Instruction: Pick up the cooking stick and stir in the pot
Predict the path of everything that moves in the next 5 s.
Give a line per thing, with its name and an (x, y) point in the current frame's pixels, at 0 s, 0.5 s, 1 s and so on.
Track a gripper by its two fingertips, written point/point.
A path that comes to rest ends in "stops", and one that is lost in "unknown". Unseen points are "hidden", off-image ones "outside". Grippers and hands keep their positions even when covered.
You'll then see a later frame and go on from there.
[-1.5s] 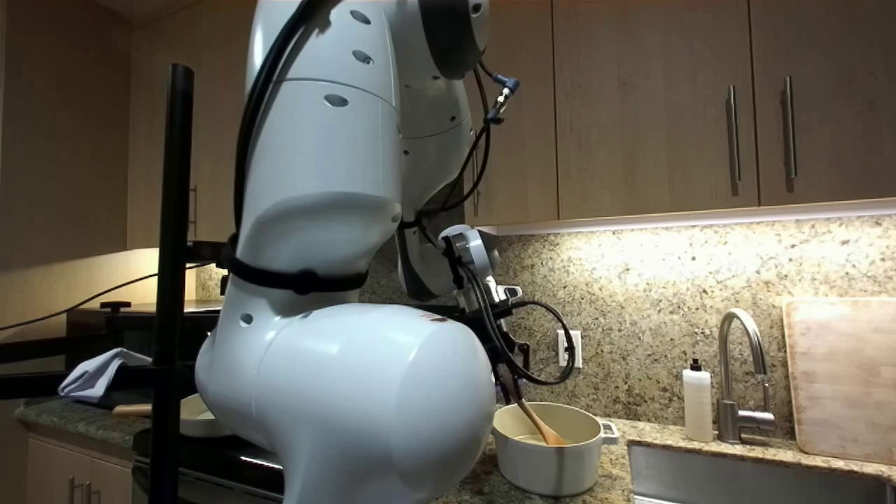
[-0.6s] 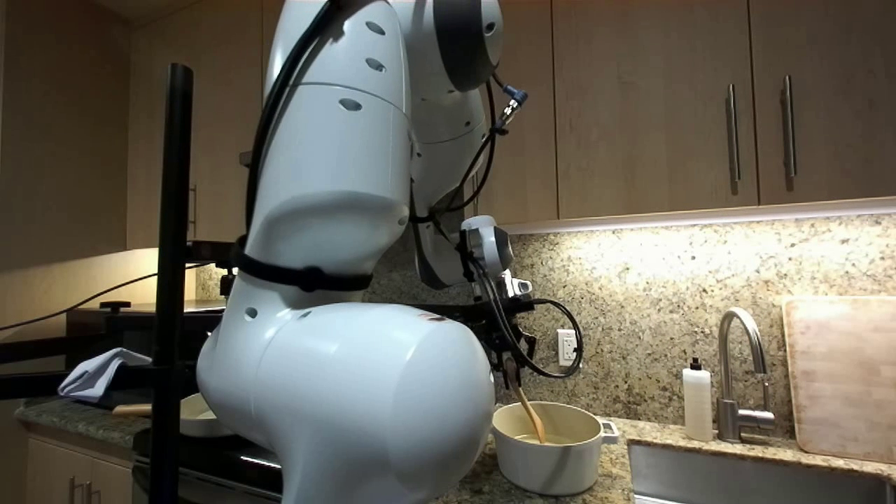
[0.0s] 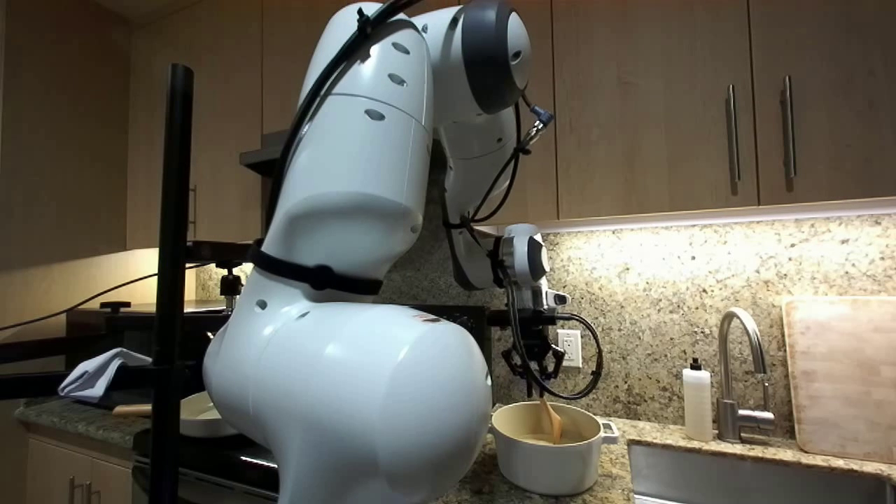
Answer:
wooden spoon: (547, 410) (538, 413) (530, 417) (518, 415) (516, 408) (531, 406) (549, 406) (565, 411) (550, 411) (533, 410) (533, 408)
gripper: (542, 398)/(532, 398) (540, 399)/(530, 398) (526, 402)/(516, 401) (504, 388)/(494, 388) (503, 376)/(493, 377) (522, 379)/(512, 379) (540, 381)/(530, 380) (553, 388)/(543, 387) (536, 398)/(526, 398) (515, 387)/(505, 389) (510, 381)/(500, 383)

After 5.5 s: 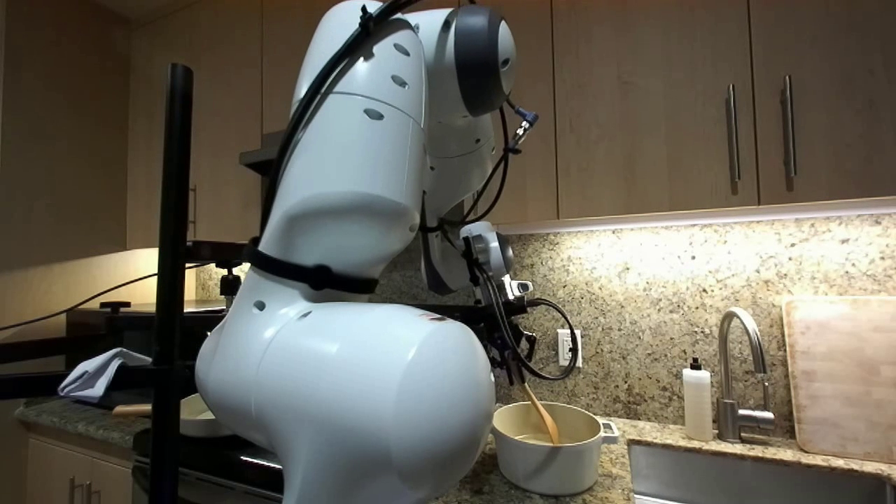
wooden spoon: (538, 406) (548, 409) (561, 417) (558, 423) (556, 425) (565, 423) (570, 423) (571, 425) (563, 432) (560, 428) (546, 418)
gripper: (523, 383)/(514, 385) (534, 388)/(524, 390) (551, 413)/(541, 414) (553, 433)/(542, 434) (549, 432)/(538, 434) (563, 418)/(552, 420) (574, 416)/(563, 417) (574, 424)/(564, 425) (572, 435)/(561, 436) (565, 423)/(554, 426) (537, 408)/(527, 411)

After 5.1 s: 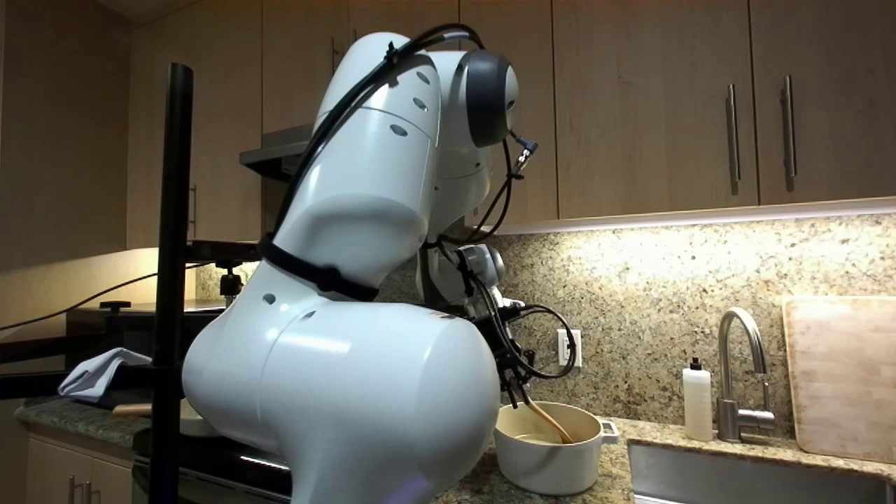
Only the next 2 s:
wooden spoon: (542, 416) (534, 417) (532, 423) (531, 429) (531, 434)
gripper: (528, 405)/(518, 408) (504, 386)/(495, 390) (526, 370)/(517, 374) (551, 376)/(535, 380) (571, 401)/(530, 406)

